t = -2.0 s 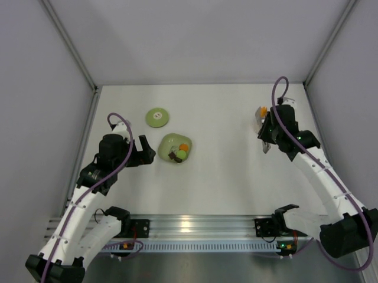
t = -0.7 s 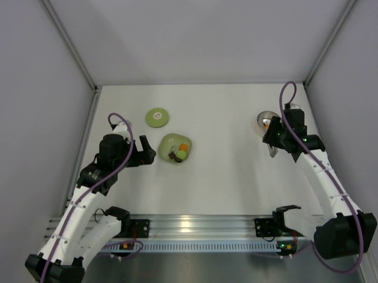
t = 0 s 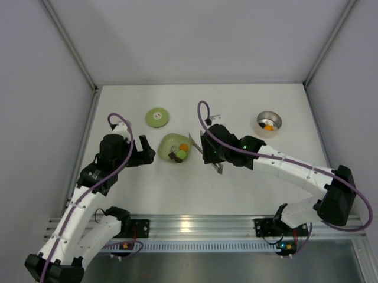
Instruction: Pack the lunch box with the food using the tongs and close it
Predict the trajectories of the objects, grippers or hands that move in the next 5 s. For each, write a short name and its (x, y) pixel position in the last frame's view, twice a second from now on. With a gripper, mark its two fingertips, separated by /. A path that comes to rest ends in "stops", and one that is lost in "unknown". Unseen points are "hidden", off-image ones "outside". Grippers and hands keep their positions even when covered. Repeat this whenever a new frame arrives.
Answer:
metal tongs: (206, 152) (186, 160) (182, 164) (180, 166) (180, 166) (182, 161) (200, 146) (243, 137) (268, 135) stops
brown food block: (172, 156) (172, 156) hidden hidden hidden hidden (196, 128) (239, 124) (266, 123) stops
robot's right gripper: (204, 156)/(213, 154) (184, 165)/(193, 161) (180, 171)/(188, 168) (178, 172)/(185, 169) (179, 171)/(184, 169) (181, 166)/(185, 165) (191, 154)/(195, 152) (250, 130)/(254, 131) (267, 137)/(271, 138) stops

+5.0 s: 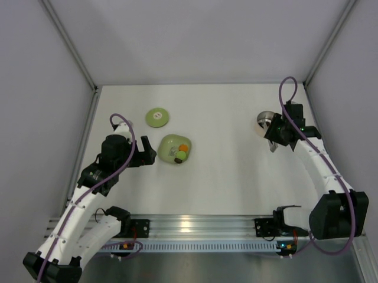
metal tongs: (269, 135) (268, 131) (225, 144) (198, 158) (190, 166) (188, 170) (187, 171) (187, 170) (186, 165) (188, 156) (205, 139)
black sushi roll: (178, 160) (178, 160) (178, 160) (178, 160) hidden hidden hidden hidden hidden hidden (201, 122)
robot's right gripper: (266, 136)/(274, 139) (266, 133)/(273, 136) (219, 148)/(227, 147) (194, 161)/(202, 158) (188, 171)/(196, 168) (185, 174)/(192, 170) (187, 175)/(194, 171) (185, 173)/(190, 170) (187, 170)/(190, 169) (189, 161)/(192, 160) (197, 147)/(201, 146)

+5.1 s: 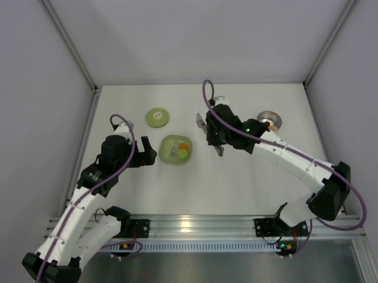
metal tongs: (210, 134) (266, 123) (270, 124) (270, 124) (269, 126) (228, 140) (201, 151) (191, 159) (191, 162) (190, 165) (190, 166)
black sushi roll: (201, 122) (264, 112) (269, 114) (269, 114) (268, 115) (270, 122) stops
robot's right gripper: (208, 138)/(212, 137) (262, 125)/(266, 126) (267, 126)/(270, 128) (267, 126)/(271, 127) (265, 127)/(269, 129) (226, 142)/(231, 142) (198, 155)/(204, 153) (188, 163)/(195, 160) (188, 166)/(197, 162) (187, 169)/(196, 165) (189, 170)/(195, 167)

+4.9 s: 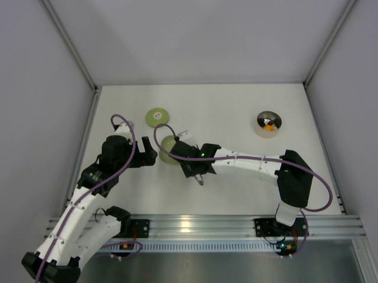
metal tongs: (190, 167) (188, 160) (202, 143) (263, 123) (269, 125) (268, 125) (237, 131) (198, 147) (193, 154) (191, 158) (190, 158)
robot's right gripper: (189, 170)/(196, 167) (186, 162)/(192, 160) (199, 147)/(205, 145) (260, 125)/(267, 127) (266, 128)/(273, 130) (264, 128)/(273, 131) (235, 133)/(245, 134) (194, 151)/(204, 148) (189, 158)/(197, 155) (189, 162)/(197, 159) (187, 163)/(195, 160)

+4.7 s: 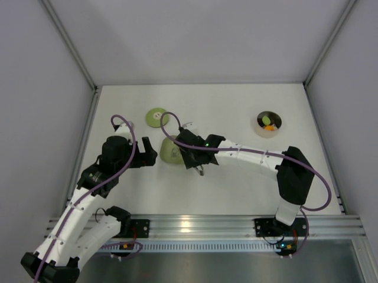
metal tongs: (191, 159) (190, 158) (189, 156) (198, 148) (244, 127) (274, 134) (273, 133) (270, 132) (257, 131) (234, 140) (232, 143)
robot's right gripper: (189, 163)/(197, 160) (187, 163)/(194, 160) (186, 160)/(191, 158) (191, 153)/(196, 151) (249, 126)/(254, 127) (273, 137)/(278, 139) (270, 136)/(276, 138) (270, 135)/(278, 138) (249, 133)/(258, 135) (230, 144)/(239, 145) (227, 146)/(238, 147)

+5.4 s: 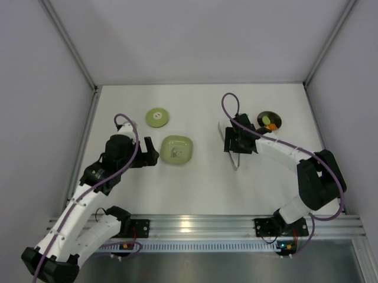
round green lid: (157, 117) (157, 117) (157, 117) (157, 117) (157, 117) (157, 117) (158, 117) (160, 115) (169, 114) (177, 113) (179, 113)
robot's left gripper: (137, 155)/(158, 154) (139, 157)/(160, 156) (141, 146)/(161, 140) (146, 137)/(159, 127) (146, 123)/(157, 113) (143, 123)/(151, 116) (144, 124)/(149, 120) (148, 120)/(148, 120) (159, 118)/(159, 118) (182, 103)/(182, 103) (181, 106)/(182, 106)
robot's right gripper: (226, 150)/(239, 151) (224, 148)/(240, 150) (189, 111)/(203, 111) (195, 133)/(209, 133) (196, 127)/(211, 127) (197, 127)/(211, 127) (197, 128)/(211, 128) (199, 128)/(213, 128) (218, 119)/(233, 121) (249, 117)/(265, 123) (280, 114)/(293, 124)

